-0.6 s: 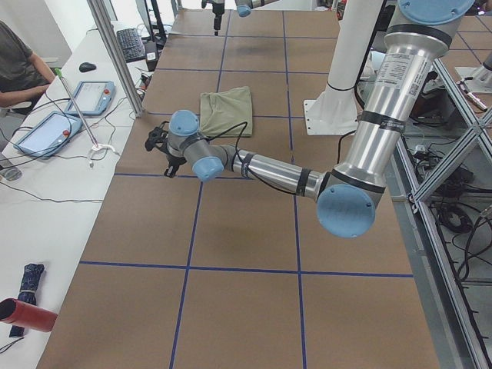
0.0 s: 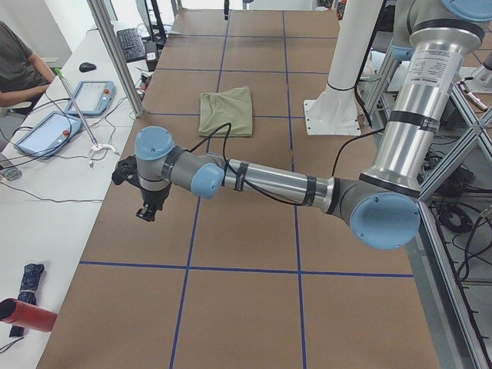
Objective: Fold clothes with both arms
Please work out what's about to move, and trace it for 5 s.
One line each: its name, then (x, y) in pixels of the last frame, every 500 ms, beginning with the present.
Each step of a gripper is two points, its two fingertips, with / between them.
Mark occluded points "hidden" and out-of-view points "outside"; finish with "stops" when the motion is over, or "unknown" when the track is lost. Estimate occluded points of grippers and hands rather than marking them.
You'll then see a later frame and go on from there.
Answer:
robot's left gripper: (152, 219)/(159, 209) (155, 232)/(161, 220) (172, 243)/(181, 223) (192, 247)/(202, 220) (189, 241)/(197, 214) (194, 242)/(201, 216) (199, 249)/(206, 222) (199, 251)/(206, 224) (201, 253)/(207, 226) stops
robot's right gripper: (228, 21)/(229, 16) (230, 12)/(231, 6) (232, 9)/(233, 3) (234, 8)/(235, 2) (236, 9)/(237, 3) (238, 9)/(240, 3) stops

